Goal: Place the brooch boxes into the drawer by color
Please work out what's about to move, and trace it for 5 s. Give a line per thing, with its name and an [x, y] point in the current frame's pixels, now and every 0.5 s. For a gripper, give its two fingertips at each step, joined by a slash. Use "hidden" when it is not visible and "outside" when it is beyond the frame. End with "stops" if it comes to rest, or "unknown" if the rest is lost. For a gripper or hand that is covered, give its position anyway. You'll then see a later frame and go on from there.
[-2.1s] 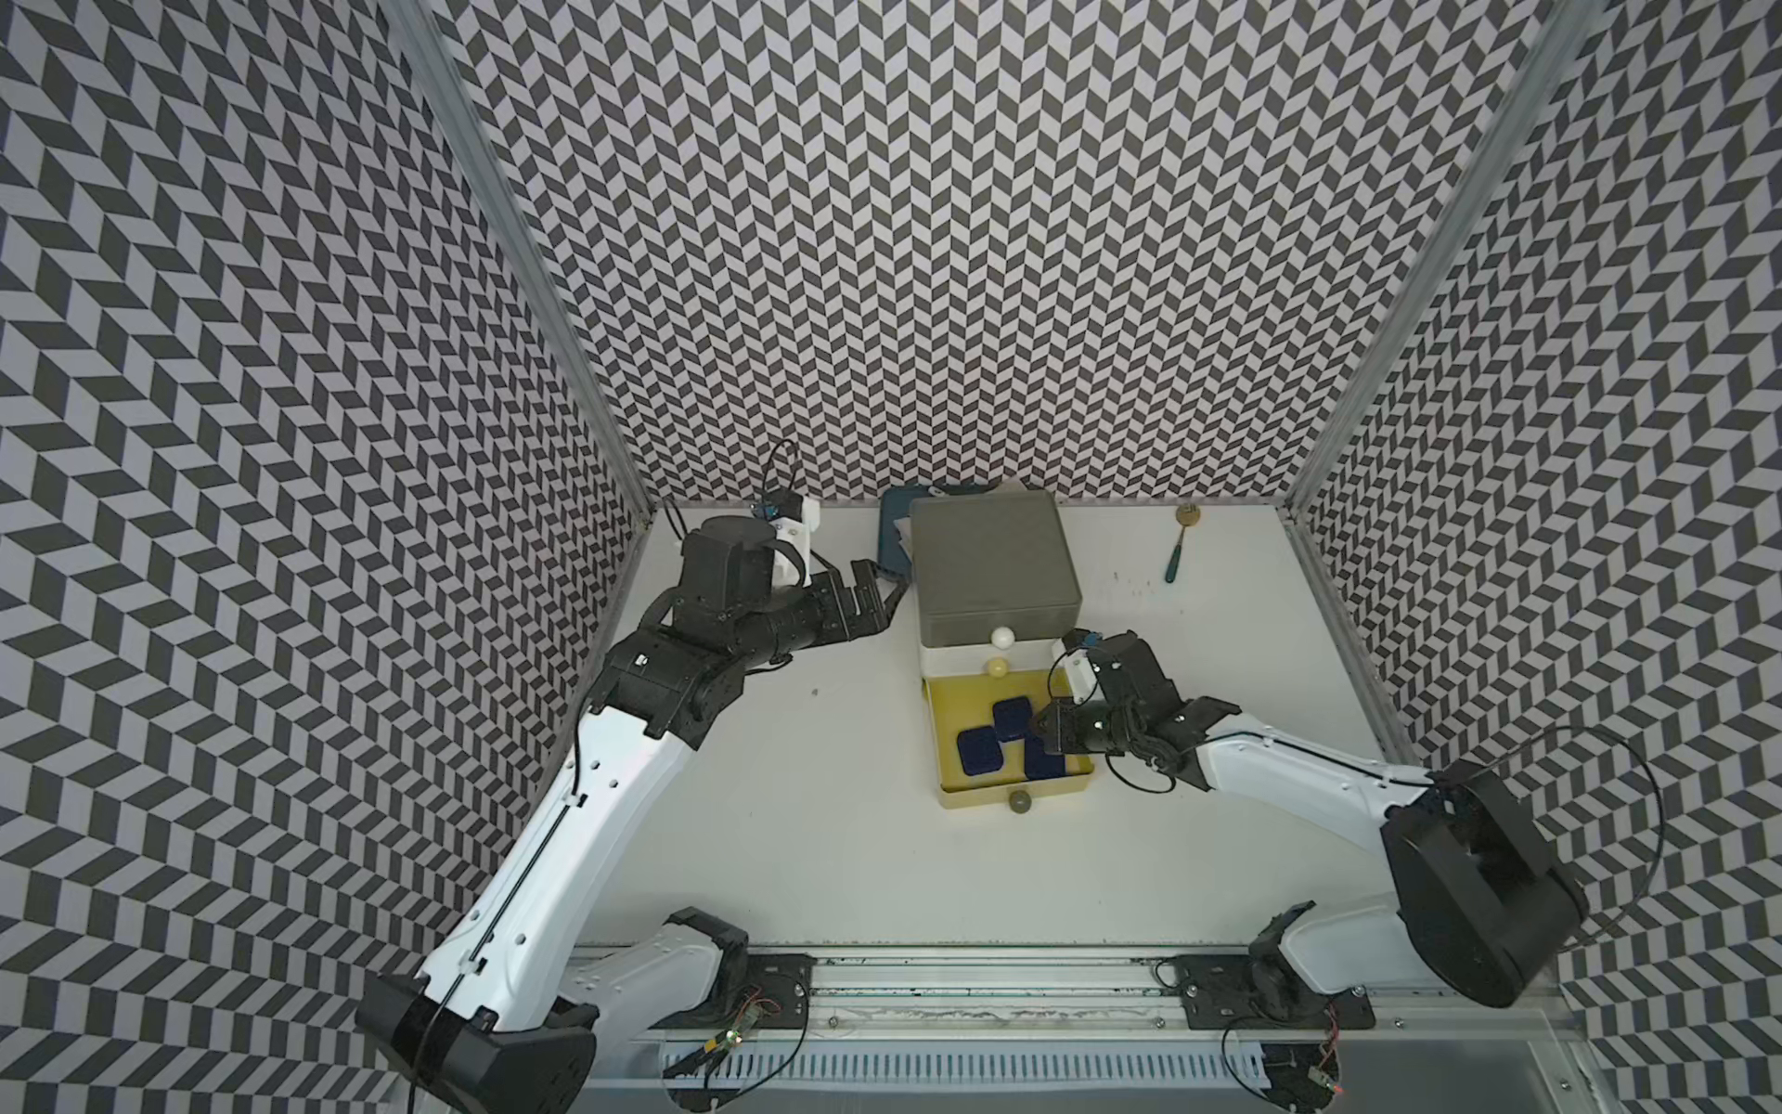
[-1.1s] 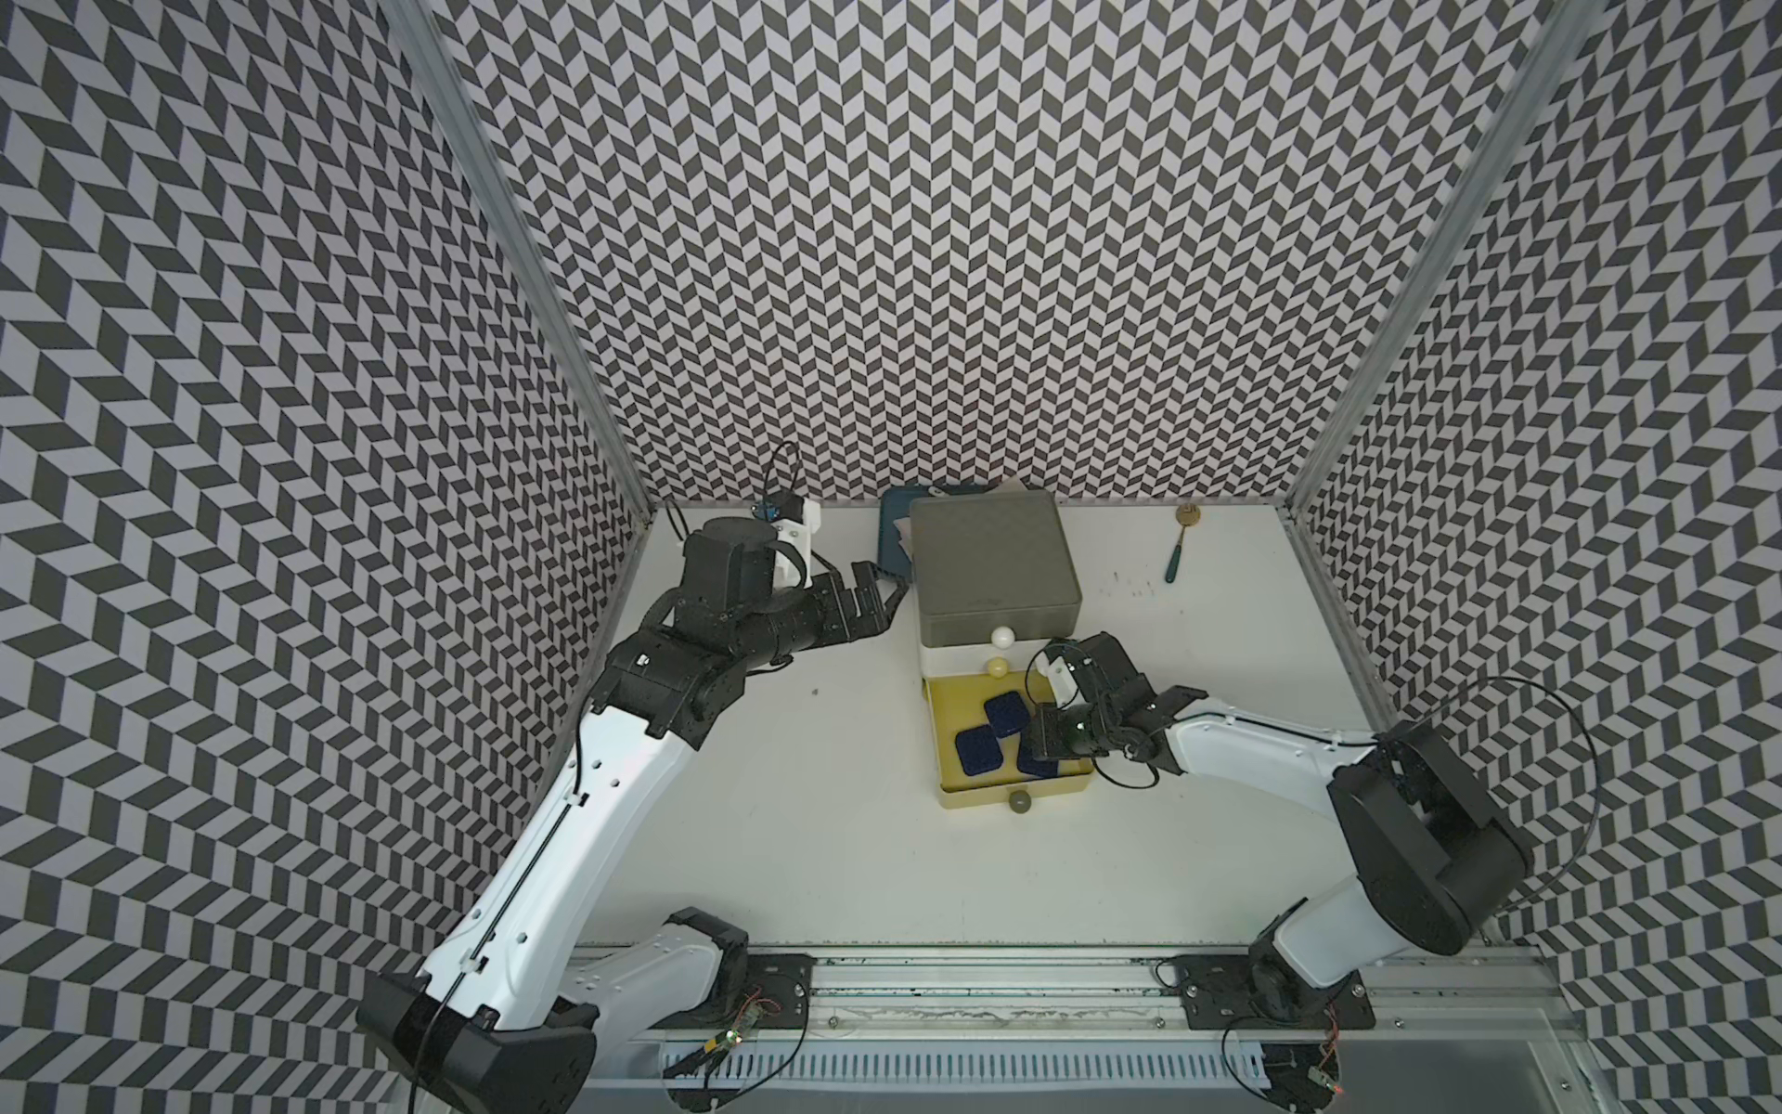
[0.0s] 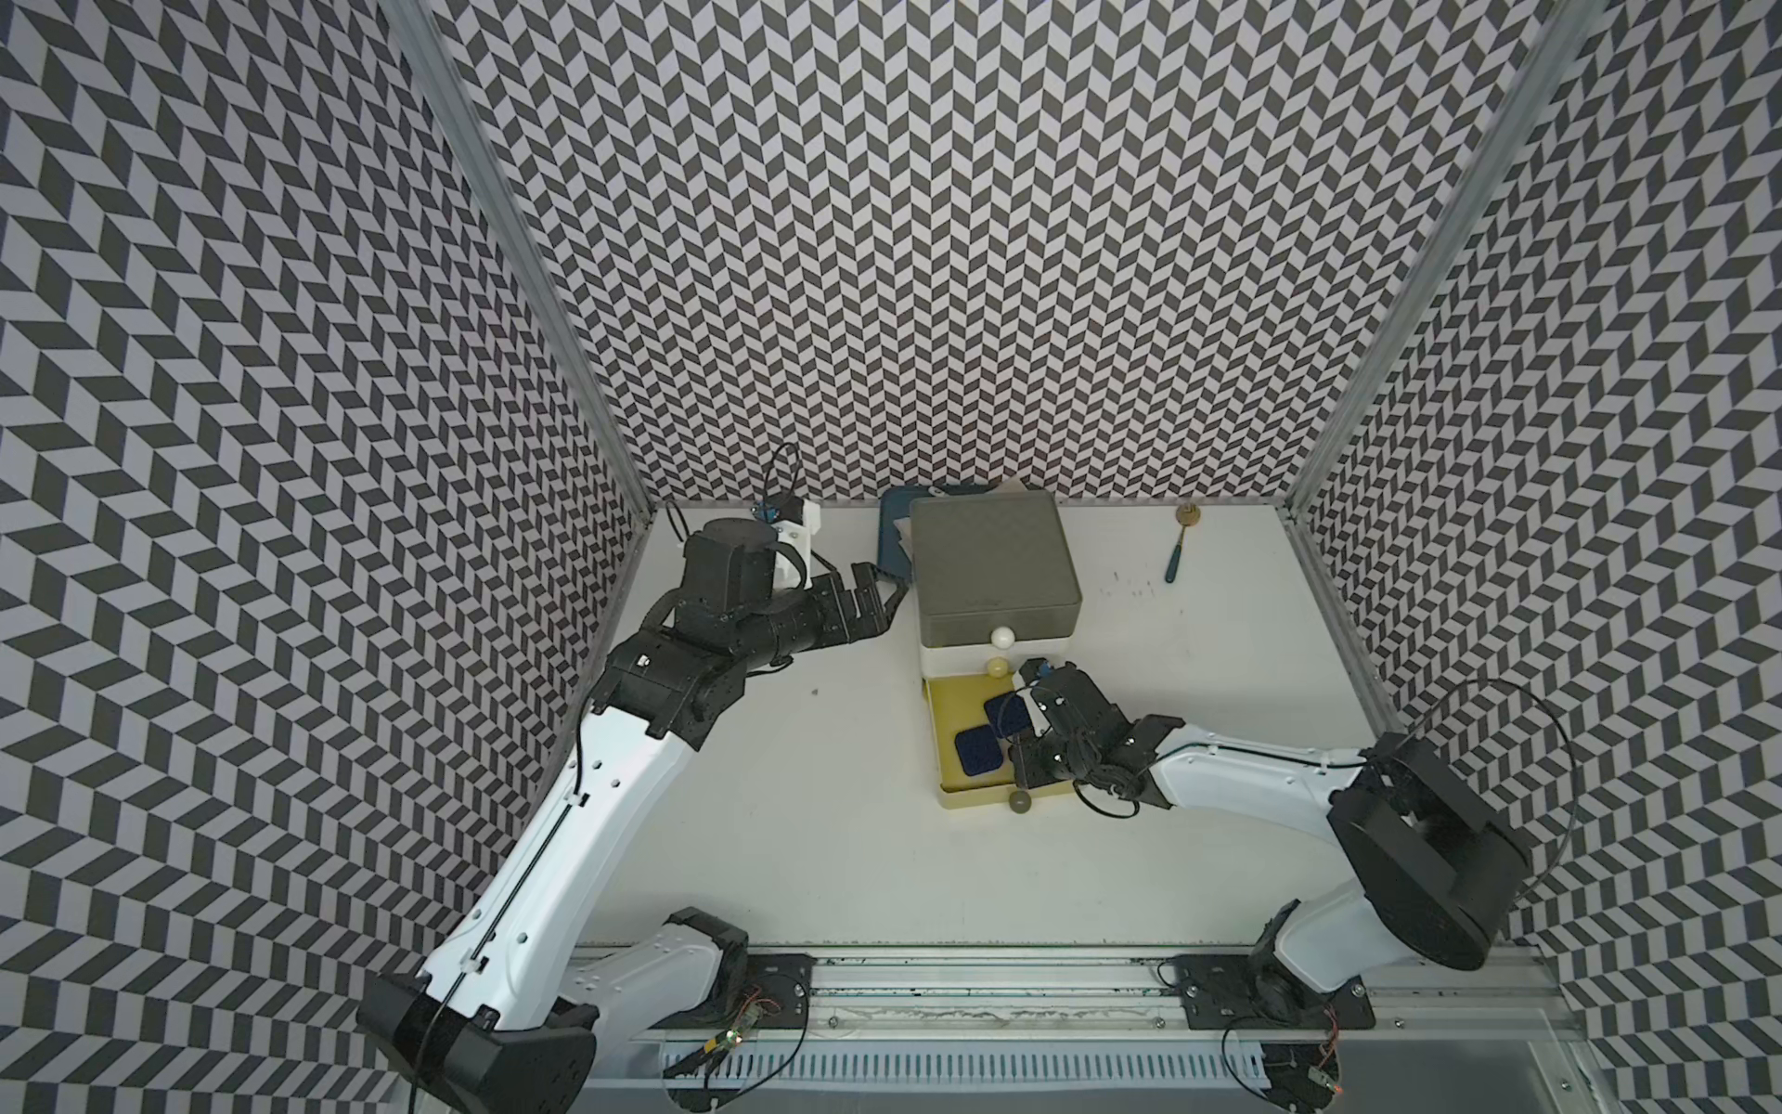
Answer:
robot's right gripper: [1011, 754]/[1013, 753] [1021, 748]/[1023, 747] [1019, 723]/[1021, 722] [1017, 738]/[1019, 738] [1012, 732]/[1014, 732] [1006, 725]/[1007, 725] [1018, 712]/[1048, 702] [1046, 821]/[1079, 810] [1022, 823]/[1057, 815] [1007, 811]/[1040, 803] [1006, 807]/[1034, 801]

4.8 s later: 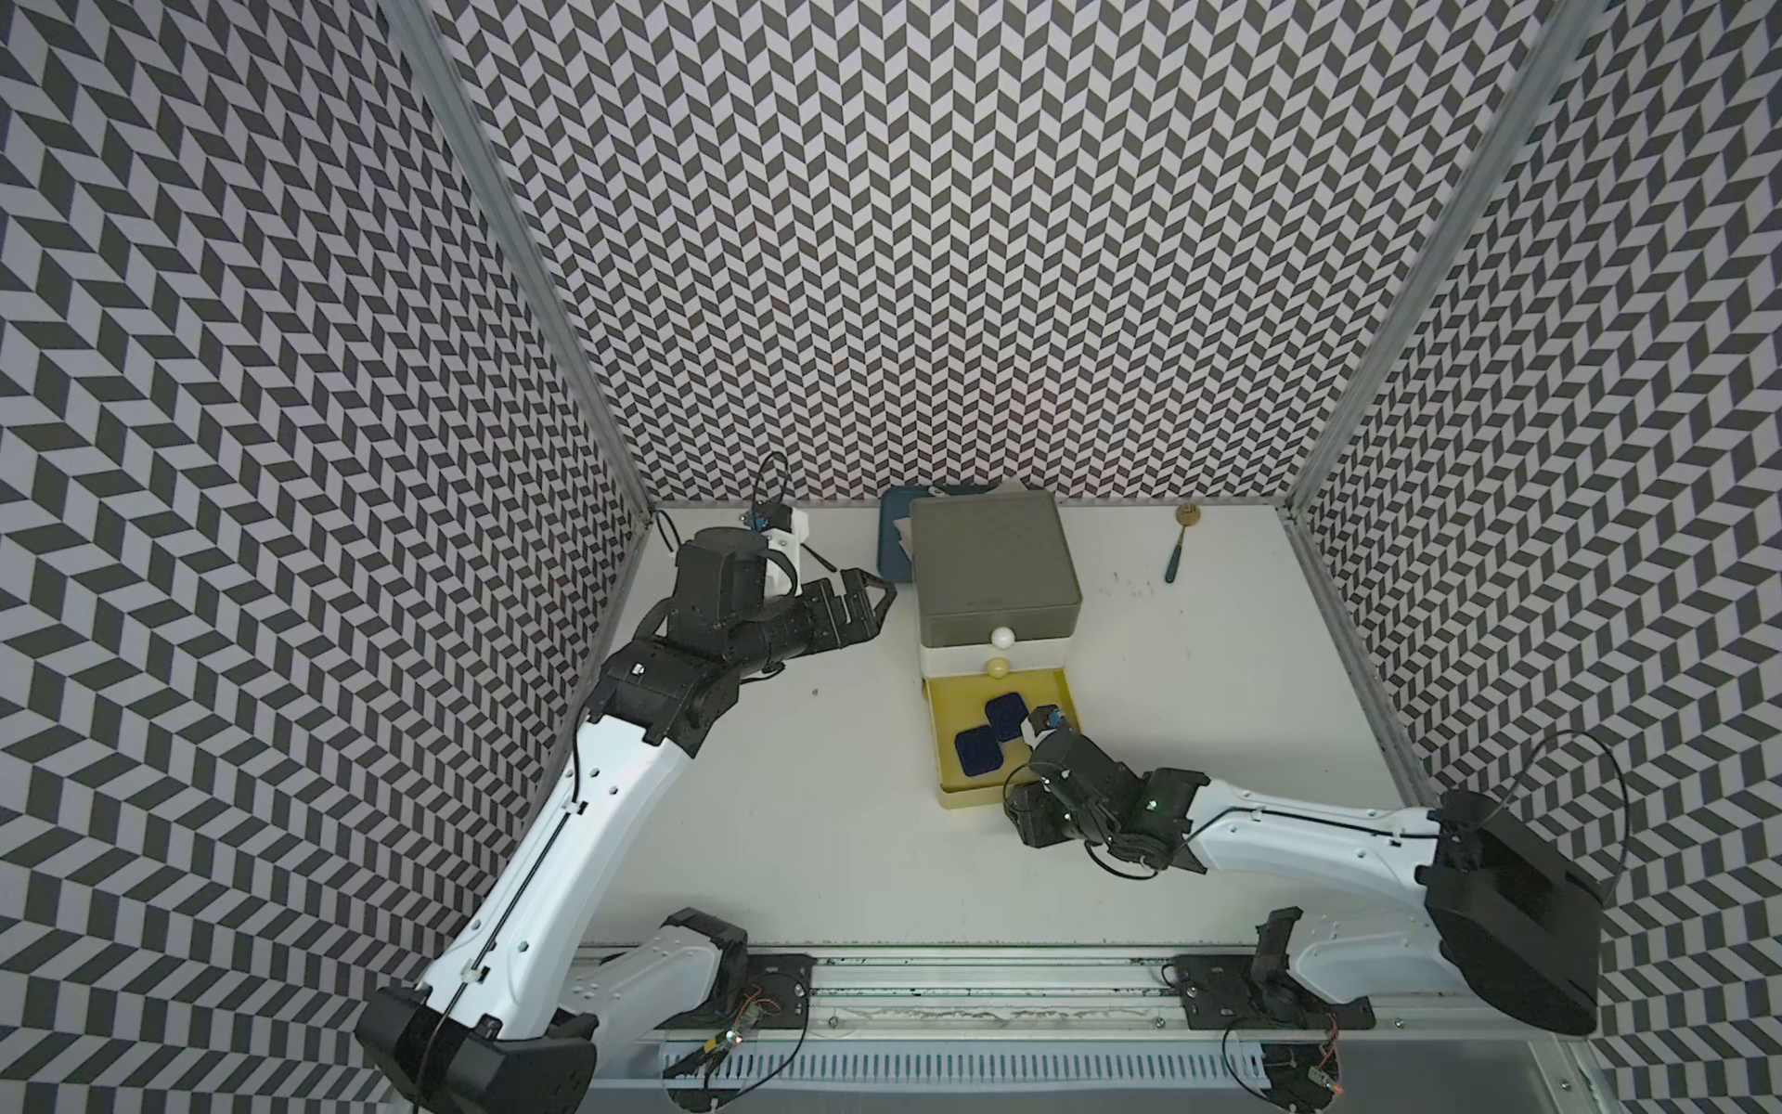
yellow drawer: [1008, 741] [1005, 738] [1001, 724] [998, 712] [995, 702] [996, 682] [997, 677] stops
navy brooch box: [977, 749] [977, 746] [969, 734] [965, 724] [964, 715] [966, 693] stops
robot's right gripper: [1005, 808]/[1036, 801] [1009, 805]/[1028, 801] [1003, 796]/[1021, 792] [986, 776]/[1004, 771] [988, 772]/[1005, 766] [1000, 721]/[1003, 720] [1005, 718]/[1026, 711] [1085, 722]/[1087, 722] [1053, 732]/[1055, 732] [1039, 713]/[1040, 713] [1028, 701]/[1030, 702]

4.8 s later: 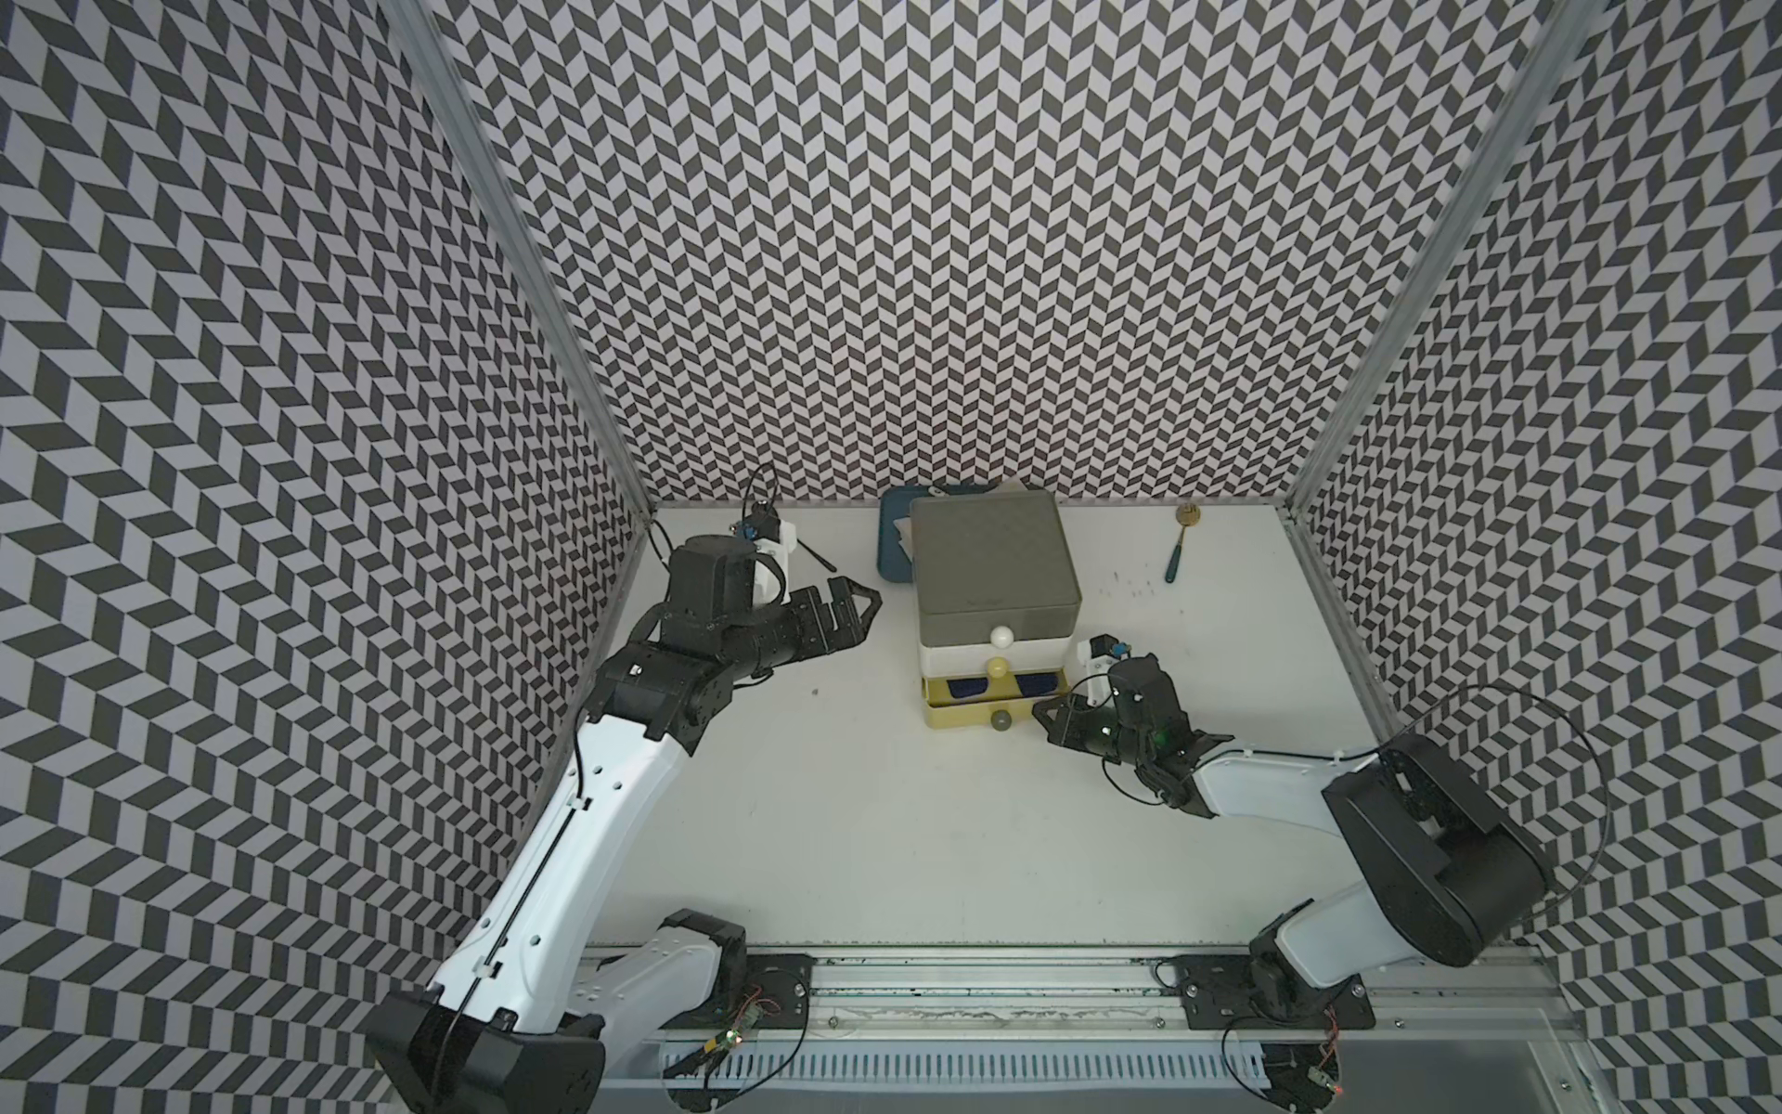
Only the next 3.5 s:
robot's left gripper: [814, 617]/[878, 598] [815, 618]/[879, 599] [814, 618]/[877, 599] [803, 616]/[868, 596] [718, 565]/[801, 551] [694, 636]/[769, 625] [681, 643]/[751, 626] [700, 650]/[770, 639]
robot's right gripper: [1034, 709]/[1036, 709] [1025, 690]/[1026, 690] [1023, 690]/[1024, 690] [1044, 670]/[1068, 676] [1127, 611]/[1197, 617] [1229, 550]/[1309, 571] [1213, 613]/[1287, 628] [1201, 661]/[1272, 673]

